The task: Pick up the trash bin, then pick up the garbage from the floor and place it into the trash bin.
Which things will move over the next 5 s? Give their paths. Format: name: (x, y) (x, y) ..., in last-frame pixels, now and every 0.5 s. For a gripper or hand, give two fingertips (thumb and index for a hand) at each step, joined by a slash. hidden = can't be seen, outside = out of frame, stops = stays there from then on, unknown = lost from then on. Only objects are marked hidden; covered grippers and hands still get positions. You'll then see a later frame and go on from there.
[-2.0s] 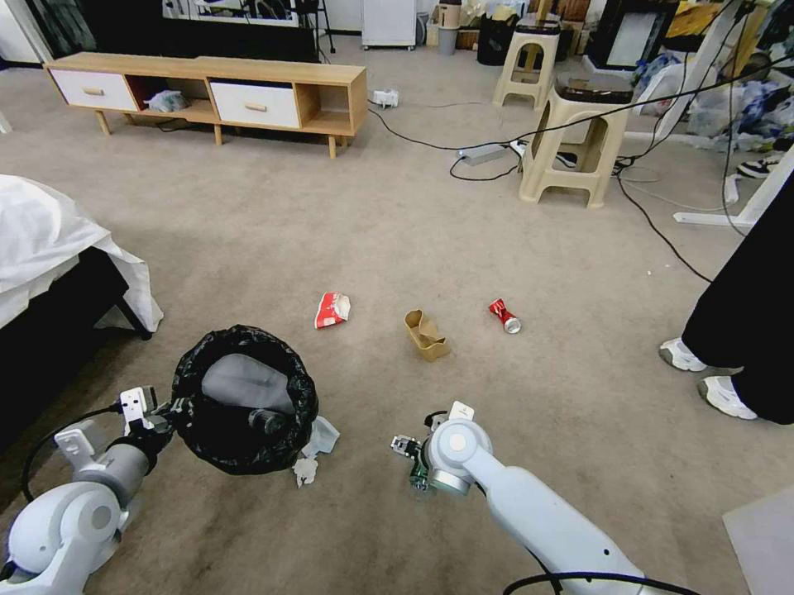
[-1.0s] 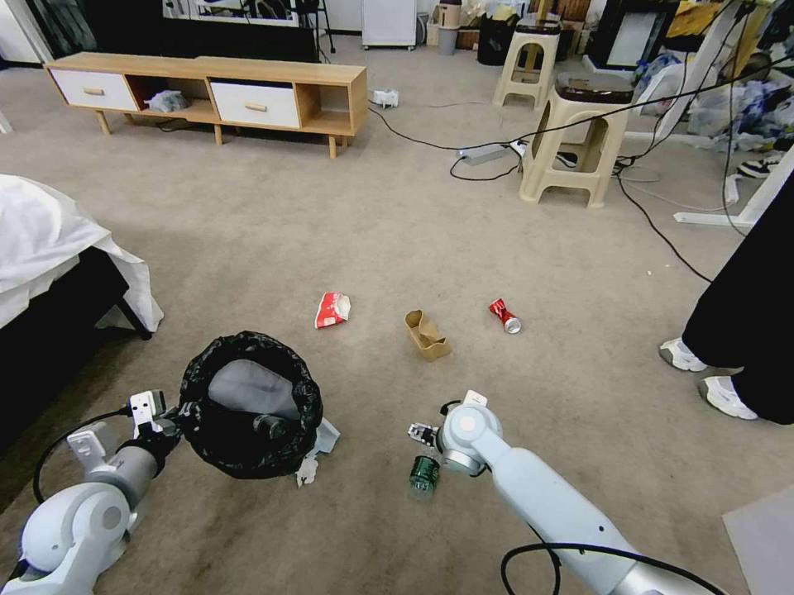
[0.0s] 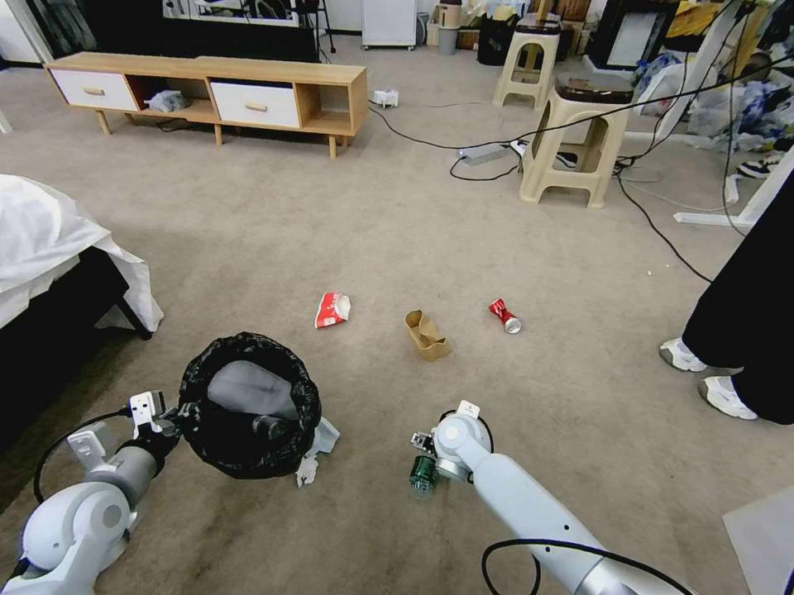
trash bin with black liner: (251, 405) (249, 406) (249, 407) (258, 407) (270, 410) (284, 412) (294, 419) (304, 428) (303, 428) (302, 428) (310, 429)
plastic bottle with green label: (427, 464) (429, 464) (431, 464) (431, 452) (439, 418) (467, 366) (436, 292) (388, 214) (344, 234) (300, 253) (299, 293)
robot's left gripper: (203, 394)/(204, 394) (200, 396)/(201, 396) (201, 396)/(201, 396) (212, 394)/(212, 394) (223, 396)/(224, 395) (240, 399)/(241, 399) (243, 404)/(244, 404) (257, 411)/(258, 410) (256, 410)/(257, 410) (255, 411)/(256, 411) (260, 415)/(261, 415)
robot's right gripper: (457, 463)/(420, 442) (447, 465)/(420, 450) (437, 460)/(427, 455) (435, 450)/(426, 446) (441, 416)/(432, 412) (477, 354)/(467, 351) (469, 252)/(457, 252) (391, 204)/(379, 207) (314, 202)/(301, 209) (294, 241)/(281, 250) (296, 276)/(285, 287)

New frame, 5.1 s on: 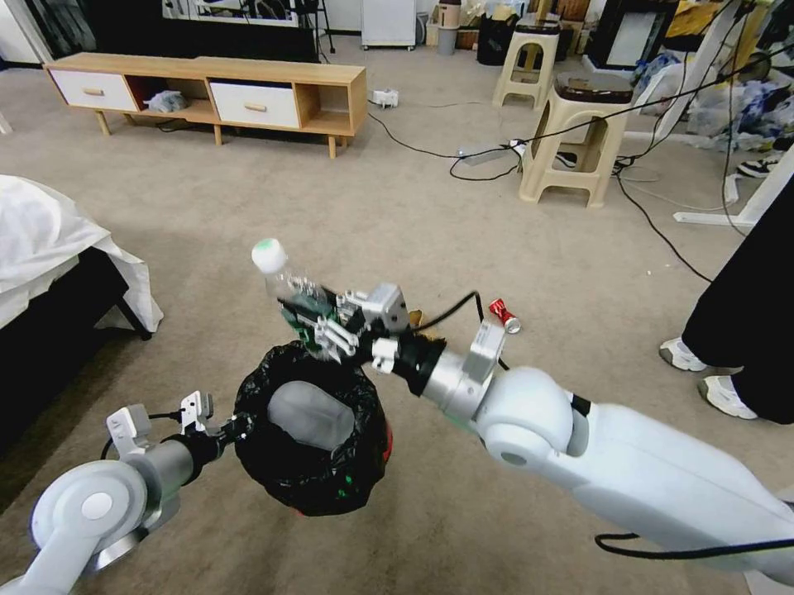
trash bin with black liner: (313, 429) (319, 429) (320, 428) (321, 427) (323, 428) (326, 429) (318, 429) (288, 433) (237, 444) (210, 450) (194, 447)
plastic bottle with green label: (301, 302) (295, 335) (304, 349) (314, 355) (329, 399) (341, 442) (334, 441) (301, 440) (249, 448) (223, 452) (209, 448)
robot's left gripper: (263, 415)/(264, 415) (268, 419)/(268, 418) (269, 420)/(269, 419) (269, 417)/(270, 417) (271, 417)/(271, 417) (274, 419)/(275, 418) (273, 419)/(273, 419) (236, 419)/(237, 419) (172, 437)/(173, 437) (154, 441)/(155, 441) (136, 440)/(137, 440)
robot's right gripper: (299, 290)/(288, 301) (293, 322)/(283, 336) (300, 339)/(289, 352) (316, 343)/(301, 364) (341, 329)/(303, 381) (358, 331)/(317, 394) (367, 319)/(324, 381) (411, 306)/(366, 356) (443, 295)/(396, 329) (426, 319)/(383, 347) (413, 336)/(372, 362)

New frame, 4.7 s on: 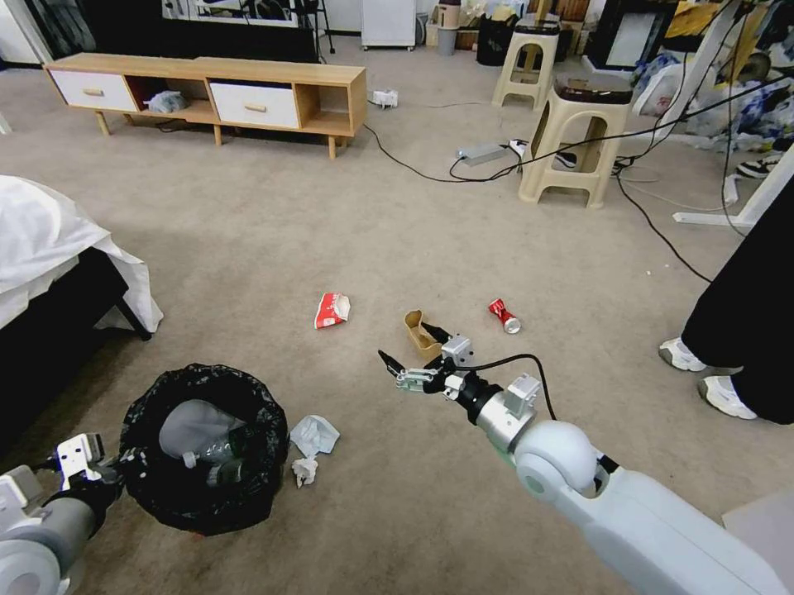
trash bin with black liner: (205, 450) (189, 448) (185, 451) (190, 441) (185, 439) (160, 436) (157, 434) (154, 434) (151, 433) (154, 433) (162, 435)
plastic bottle with green label: (220, 451) (205, 449) (202, 452) (209, 442) (203, 441) (178, 437) (178, 436) (175, 435) (172, 434) (175, 433) (184, 435)
robot's left gripper: (148, 443)/(149, 442) (128, 446)/(129, 446) (126, 443)/(127, 443) (136, 435)/(137, 435) (132, 435)/(133, 435) (97, 431)/(98, 431) (100, 430)/(100, 429) (96, 429)/(97, 429) (93, 430)/(94, 430) (98, 430)/(98, 430) (106, 431)/(106, 430)
robot's right gripper: (425, 327)/(382, 354) (403, 335)/(363, 362) (370, 349)/(333, 374) (334, 358)/(296, 381) (340, 364)/(302, 382) (346, 374)/(308, 393) (351, 384)/(314, 404) (352, 391)/(316, 411) (354, 400)/(319, 421) (354, 399)/(320, 420) (344, 402)/(310, 423)

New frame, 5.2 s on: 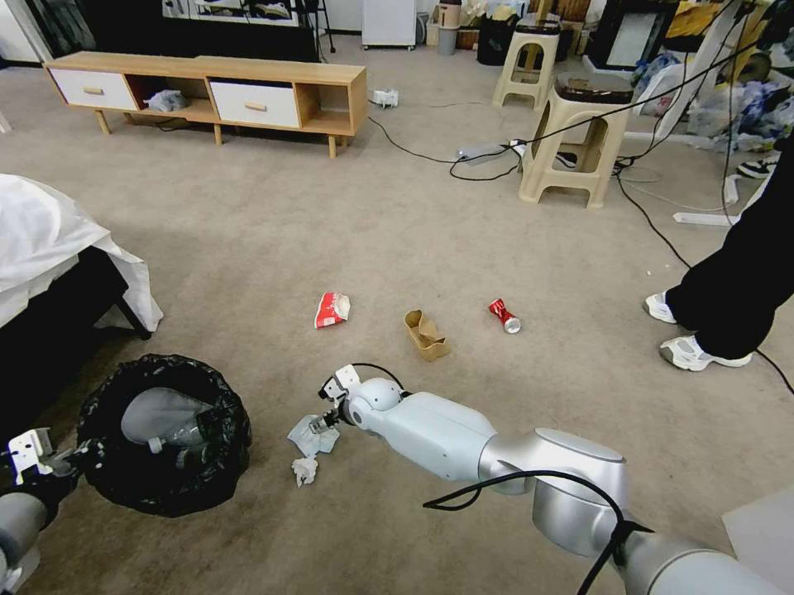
trash bin with black liner: (164, 436) (167, 439) (169, 441) (171, 442) (172, 443) (170, 446) (170, 448) (167, 450) (167, 451) (172, 450) (175, 449)
robot's left gripper: (110, 432)/(110, 432) (113, 435)/(114, 435) (114, 438)/(115, 437) (117, 440)/(117, 439) (118, 440)/(119, 440) (115, 442)/(116, 442) (115, 444)/(116, 444) (110, 446)/(111, 446) (112, 448)/(113, 448) (117, 447)/(118, 447) (120, 447)/(121, 446)
robot's right gripper: (347, 404)/(313, 424) (361, 409)/(328, 428) (370, 409)/(337, 428) (377, 404)/(344, 423) (362, 401)/(330, 422) (352, 398)/(320, 419) (344, 395)/(312, 417) (339, 401)/(307, 424) (345, 411)/(314, 434) (349, 408)/(318, 431) (342, 413)/(324, 426)

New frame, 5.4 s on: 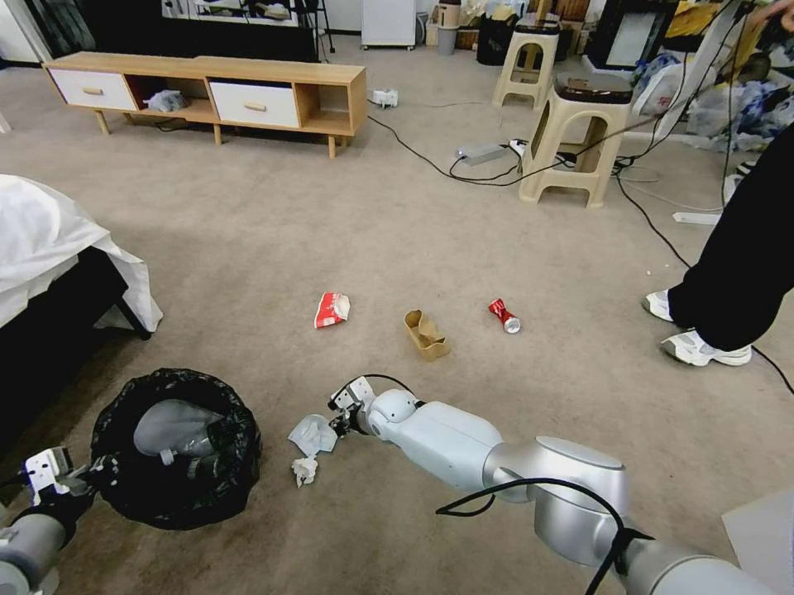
trash bin with black liner: (177, 449) (181, 447) (184, 445) (187, 443) (203, 439) (220, 433) (221, 429) (217, 425) (213, 432) (219, 435) (223, 431)
plastic bottle with green label: (197, 447) (201, 445) (204, 443) (207, 440) (221, 434) (234, 428) (233, 424) (228, 420) (223, 426) (229, 430) (232, 424)
light blue face mask: (314, 435) (312, 432) (310, 428) (308, 425) (271, 399) (267, 379) (275, 372) (284, 368) (305, 350) (333, 320) (320, 278)
beige plastic stool with dark seat: (576, 138) (576, 138) (576, 138) (576, 138) (576, 138) (576, 138) (576, 138) (576, 138) (576, 138) (585, 134) (592, 121)
human hand on the left: (757, 19)/(748, 29) outside outside outside outside outside outside (664, 81)/(655, 87) (612, 109)/(601, 114) (614, 103)/(603, 107) (630, 77)/(619, 80)
robot's left gripper: (122, 446)/(123, 446) (120, 447)/(121, 447) (130, 440)/(131, 440) (133, 437)/(134, 437) (151, 427)/(152, 427) (170, 419)/(171, 419) (185, 421)/(186, 421) (160, 415)/(161, 415) (156, 421)/(157, 421) (166, 423)/(166, 423) (167, 417)/(167, 417)
robot's right gripper: (335, 420)/(331, 424) (335, 421)/(335, 421) (330, 419)/(330, 419) (318, 408)/(318, 408) (274, 388)/(274, 388) (272, 372)/(272, 372) (278, 363)/(278, 363) (295, 358)/(295, 358) (312, 336)/(312, 336) (341, 310)/(340, 310) (336, 262)/(336, 262)

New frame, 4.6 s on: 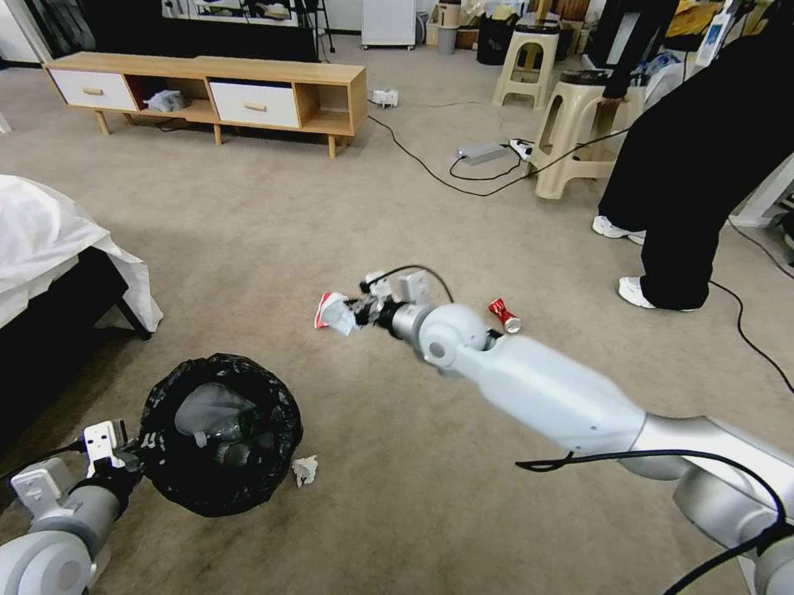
trash bin with black liner: (221, 435) (223, 430) (210, 426) (216, 426) (219, 423) (222, 417) (225, 417) (227, 420) stops
plastic bottle with green label: (231, 430) (232, 423) (221, 419) (227, 420) (231, 420) (236, 419) (240, 419) (242, 421) stops
light blue face mask: (339, 314) (315, 269) (243, 233) (188, 267) (186, 314) (216, 351) (229, 375) (232, 393) (236, 409) (237, 425) (237, 435)
beige plastic stool with dark seat: (587, 133) (593, 118) (617, 180) (665, 200) (686, 218) stops
human hand on the left: (617, 100)/(605, 104) (634, 71)/(623, 74) (650, 138)/(633, 131) (676, 165)/(659, 160) (685, 192)/(672, 184) (675, 162)/(663, 163) (698, 106)/(688, 119) (718, 89)/(705, 104) (711, 93)/(695, 107) (678, 103)/(664, 114) (659, 109)/(645, 118)
human hand on the right: outside outside outside outside outside outside outside outside (761, 90)/(743, 102) (766, 65)/(761, 79) (769, 50)/(772, 66)
robot's left gripper: (165, 423)/(166, 423) (167, 415)/(167, 415) (151, 413)/(152, 413) (160, 412)/(160, 412) (162, 412)/(163, 411) (165, 411)/(165, 410) (169, 410)/(169, 410) (171, 411)/(172, 411) (173, 412)/(173, 412) stops
robot's right gripper: (348, 299)/(347, 299) (327, 254)/(327, 254) (254, 207)/(254, 207) (194, 217)/(194, 217) (204, 290)/(203, 290) (234, 318)/(234, 319) (244, 342)/(244, 342) (241, 359)/(241, 360) (256, 352)/(227, 383) (276, 344)/(224, 402) (287, 342)/(237, 396)

